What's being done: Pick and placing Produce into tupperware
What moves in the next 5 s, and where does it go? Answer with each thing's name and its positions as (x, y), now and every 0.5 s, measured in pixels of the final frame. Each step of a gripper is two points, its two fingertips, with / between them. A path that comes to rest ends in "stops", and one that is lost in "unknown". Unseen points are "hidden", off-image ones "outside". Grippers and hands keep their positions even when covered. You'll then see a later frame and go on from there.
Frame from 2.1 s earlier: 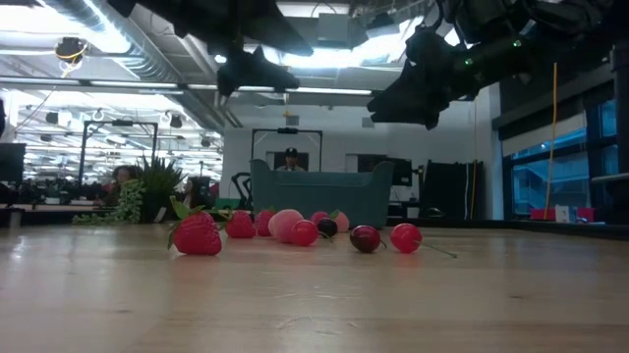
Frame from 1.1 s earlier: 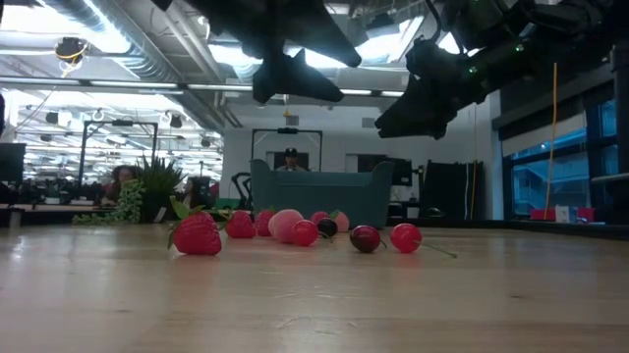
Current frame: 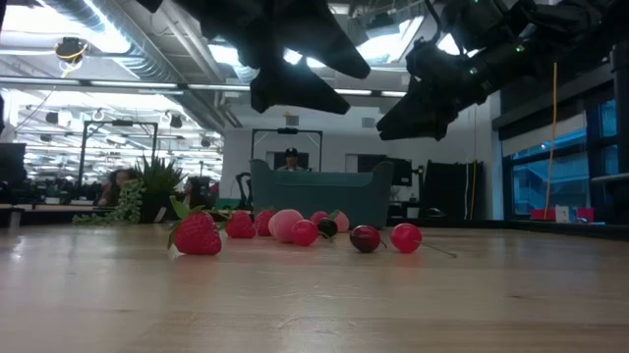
robot's left gripper: (345, 107)/(362, 74) (345, 118)/(362, 87) (348, 127)/(365, 98) (354, 127)/(369, 101) (330, 153)/(332, 140) (232, 143)/(216, 135) (199, 131)/(174, 115) (206, 159)/(184, 142) (217, 196)/(196, 186) (217, 222)/(196, 220) (218, 239)/(198, 241)
robot's right gripper: (377, 130)/(380, 139) (380, 135)/(383, 144) (379, 135)/(383, 143) (383, 141)/(386, 149) (386, 140)/(386, 146) (388, 126)/(386, 137) (375, 142)/(370, 155) (424, 152)/(408, 167) (423, 214)/(410, 220) (410, 245)/(398, 248) (401, 246)/(389, 250)

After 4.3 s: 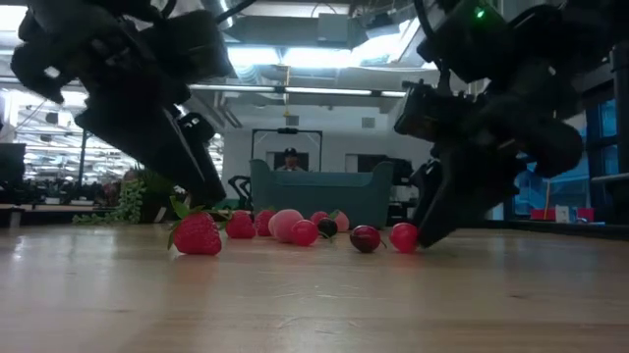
bright red cherry: (404, 237) (400, 237) (395, 237) (391, 237) (365, 199) (338, 160) (312, 122) hidden hidden hidden hidden
robot's left gripper: (218, 201)/(197, 193) (218, 237)/(198, 239) (218, 238)/(198, 242) (236, 225)/(218, 225) (276, 200)/(267, 196) (298, 129)/(293, 119) (262, 22)/(263, 13) (244, 19)/(249, 19) (244, 45)/(250, 48) (245, 48)/(251, 51) (244, 51)/(249, 55)
robot's right gripper: (421, 247)/(408, 248) (406, 243)/(393, 247) (388, 238)/(376, 242) (397, 247)/(384, 250) (395, 247)/(384, 249) (380, 233)/(373, 235) (310, 122)/(310, 124) (320, 94)/(323, 94) (333, 153)/(337, 154) (320, 189)/(325, 190) (318, 207)/(324, 208)

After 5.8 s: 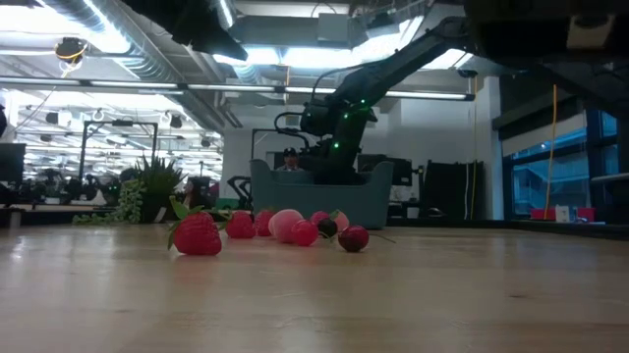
robot's right gripper: (319, 212)/(325, 213) (317, 212)/(323, 215) (316, 212)/(325, 215) (314, 190)/(324, 194) (318, 138)/(325, 140) (350, 75)/(353, 83) (398, 35)/(396, 47) (397, 83)/(395, 91) (352, 97)/(356, 108) (331, 106)/(335, 112) (326, 100)/(332, 109)

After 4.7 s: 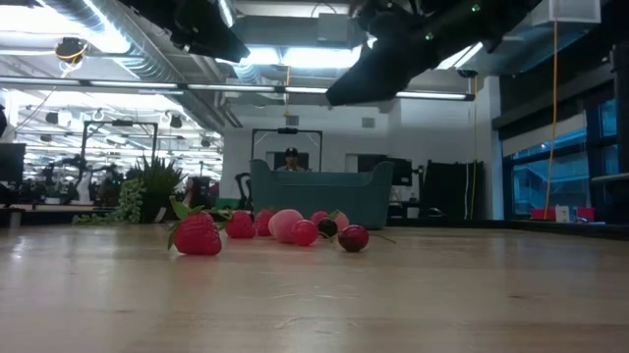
robot's left gripper: (241, 60)/(249, 56) (244, 60)/(251, 52) (252, 78)/(257, 71) (257, 111)/(263, 107) (270, 142)/(274, 138) (268, 154)/(271, 150) stops
robot's right gripper: (326, 97)/(330, 103) (328, 104)/(333, 114) (311, 151)/(314, 154) (321, 203)/(323, 200) (320, 202)/(322, 200) (320, 202)/(322, 200) (320, 202)/(322, 200) (314, 198)/(318, 196) (313, 219)/(317, 215) (312, 219)/(315, 215) (311, 225)/(314, 220)

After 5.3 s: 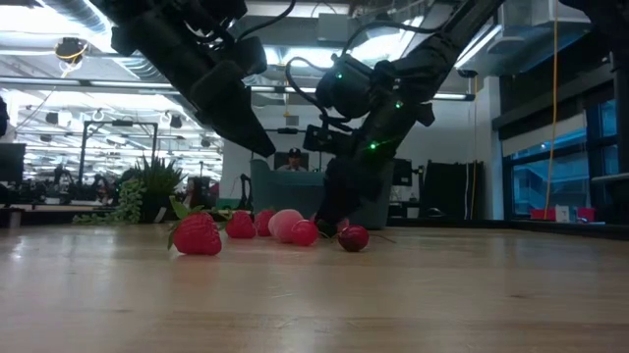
red strawberry: (321, 223) (321, 223) (321, 223) (319, 199) (317, 166) (315, 113) (308, 105) (305, 109) (301, 116) (287, 152) (278, 162)
robot's left gripper: (268, 154)/(272, 152) (268, 155)/(272, 152) (268, 155)/(272, 152) (268, 155)/(272, 152) (268, 154)/(272, 152) (268, 154)/(271, 152) (268, 154)/(272, 152) (270, 153)/(273, 151) (264, 145)/(264, 144) (242, 96)/(246, 93) (241, 93)/(245, 91)
robot's right gripper: (311, 233)/(314, 227) (313, 233)/(315, 230) (312, 232)/(314, 229) (309, 207)/(311, 206) (311, 170)/(313, 171) (307, 117)/(310, 119) (298, 108)/(302, 110) (301, 109)/(306, 111) (296, 113)/(301, 114) (280, 150)/(286, 150) (275, 177)/(282, 176)

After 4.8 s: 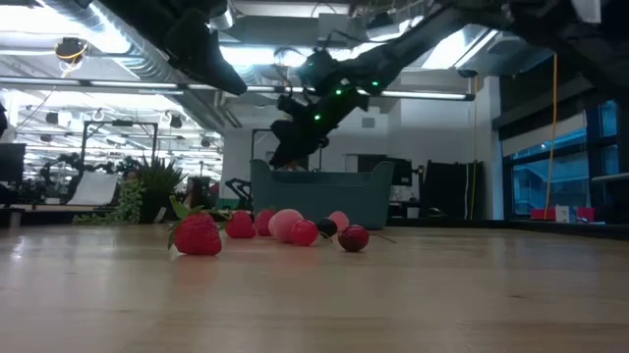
robot's right gripper: (271, 164)/(278, 164) (272, 193)/(279, 193) (271, 203)/(278, 205) (270, 206)/(279, 208) (268, 192)/(279, 195) (306, 156)/(313, 158) (344, 118)/(349, 121) (391, 89)/(394, 91) (429, 92)/(430, 96) (420, 125)/(421, 129) (407, 117)/(410, 124)

